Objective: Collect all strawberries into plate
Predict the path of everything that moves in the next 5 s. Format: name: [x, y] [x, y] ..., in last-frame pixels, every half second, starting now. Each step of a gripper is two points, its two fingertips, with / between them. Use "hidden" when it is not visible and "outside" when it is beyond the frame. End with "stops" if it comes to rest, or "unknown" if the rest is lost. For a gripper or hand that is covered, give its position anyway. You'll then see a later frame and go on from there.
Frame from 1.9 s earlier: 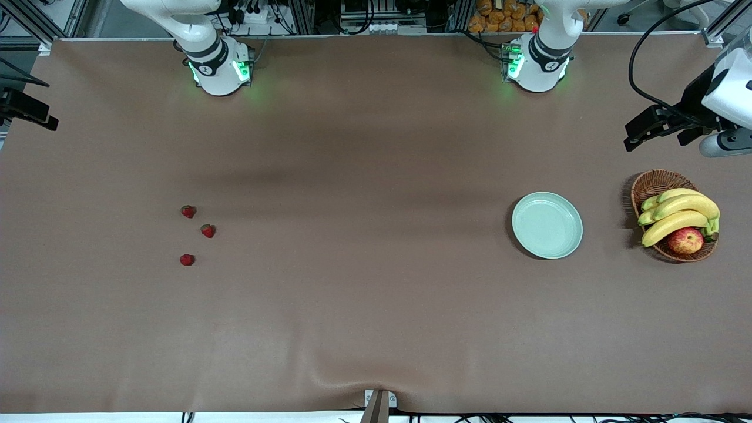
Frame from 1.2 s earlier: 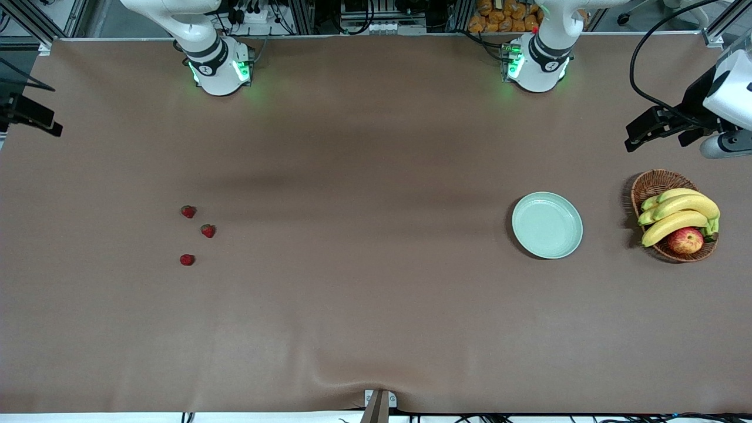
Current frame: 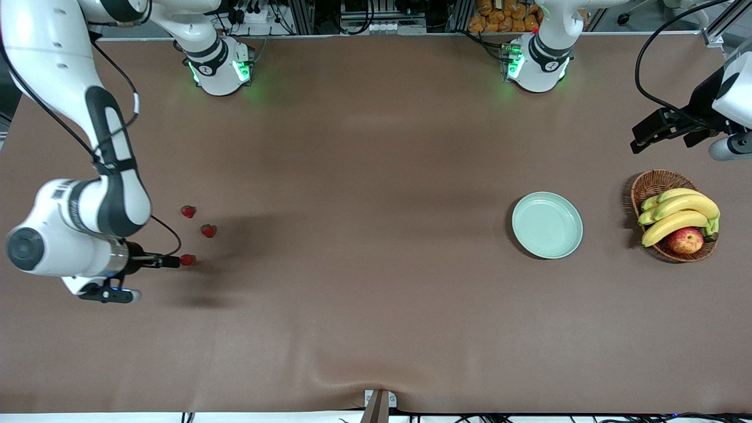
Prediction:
red strawberry: [187, 260] [187, 260] hidden hidden hidden hidden [365, 219] hidden [370, 215] [370, 215] hidden
robot's left gripper: [634, 150]/[683, 144] [635, 150]/[684, 144] [634, 150]/[684, 144] [635, 150]/[684, 144] [635, 150]/[684, 144] [635, 150]/[684, 144] [634, 150]/[683, 144] [633, 151]/[682, 145] [622, 153]/[671, 148] [514, 178]/[558, 171] [392, 211]/[427, 200]
robot's right gripper: [145, 260]/[176, 263] [162, 267]/[192, 269] [174, 259]/[198, 261] [183, 257]/[193, 258] [199, 272]/[210, 272] [296, 250]/[306, 248] [360, 217]/[369, 214] [361, 215]/[377, 210] [315, 234]/[342, 228] [211, 248]/[242, 247] [188, 237]/[217, 233]

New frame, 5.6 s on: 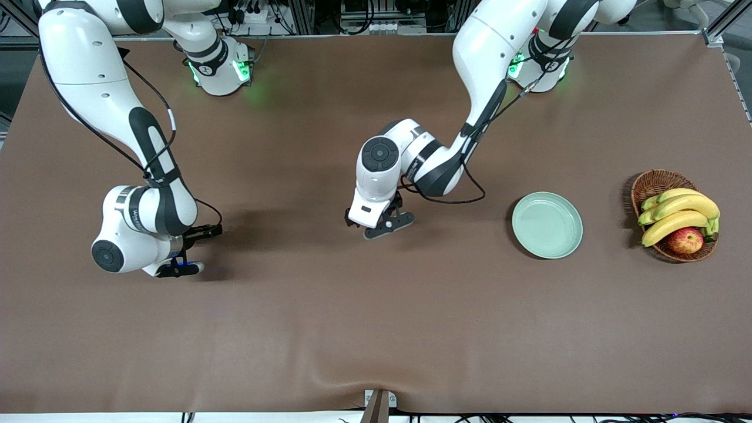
red strawberry: hidden hidden hidden hidden hidden hidden hidden [560, 244] hidden hidden [544, 233]
red strawberry: hidden hidden [202, 242] [240, 240] [281, 237] [331, 232] [343, 226] [354, 220] stops
robot's left gripper: [357, 224]/[386, 213] [359, 221]/[384, 211] [363, 220]/[384, 211] [368, 218]/[378, 215] [396, 235]/[406, 230] [502, 250]/[514, 245] [564, 248]/[577, 245] [552, 248]/[563, 246] [537, 237]/[548, 236] [513, 239]/[544, 234] [429, 241]/[462, 234]
robot's right gripper: [197, 230]/[220, 228] [202, 229]/[211, 228] [196, 239]/[206, 237] [249, 236]/[258, 234] [271, 235]/[280, 233] [342, 220]/[352, 220] [351, 215]/[361, 215] [331, 222]/[356, 226] [218, 225]/[251, 231] [164, 216]/[194, 217] [170, 211]/[198, 210]

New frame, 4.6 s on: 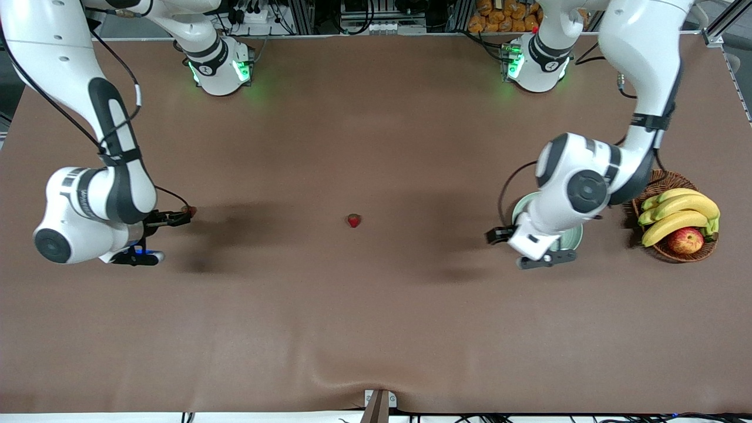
red strawberry: [188, 211] hidden hidden hidden hidden [211, 242] [291, 237] [341, 224] [361, 216] stops
robot's left gripper: [496, 242]/[528, 236] [405, 238]/[437, 232] [356, 233]/[386, 227] [341, 223]/[369, 218] [345, 223]/[363, 220] [353, 231]/[363, 230] [426, 236]/[437, 233] [514, 225]/[526, 222] [528, 213]/[539, 210] [541, 212]/[552, 209] [535, 220]/[567, 210]
robot's right gripper: [160, 213]/[189, 214] [172, 210]/[200, 209] [178, 207]/[197, 206] [184, 206]/[193, 206] [178, 217]/[188, 217] [205, 237]/[215, 235] [286, 235]/[296, 234] [344, 213]/[353, 212] [357, 208]/[366, 207] [342, 223]/[367, 221] [256, 215]/[292, 211]

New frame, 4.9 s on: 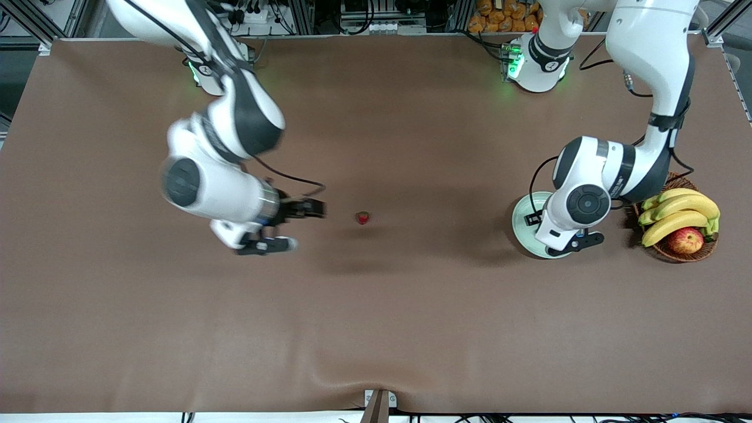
red strawberry: [362, 217] [362, 217] [362, 217] [362, 217] hidden hidden hidden hidden hidden hidden [539, 222]
robot's left gripper: [535, 219]/[562, 210] [517, 220]/[553, 211] [428, 215]/[463, 210] [363, 226]/[396, 222] [348, 222]/[376, 220] [354, 222]/[374, 220] [362, 223]/[372, 222] [429, 242]/[440, 239] [536, 228]/[547, 227] [536, 218]/[552, 217] [578, 224]/[619, 218]
robot's right gripper: [291, 218]/[324, 214] [162, 196]/[204, 195] [68, 152]/[113, 151] [19, 128]/[69, 130] [26, 140]/[74, 143] [30, 139]/[77, 144] [36, 138]/[81, 142] [39, 135]/[85, 139] stops

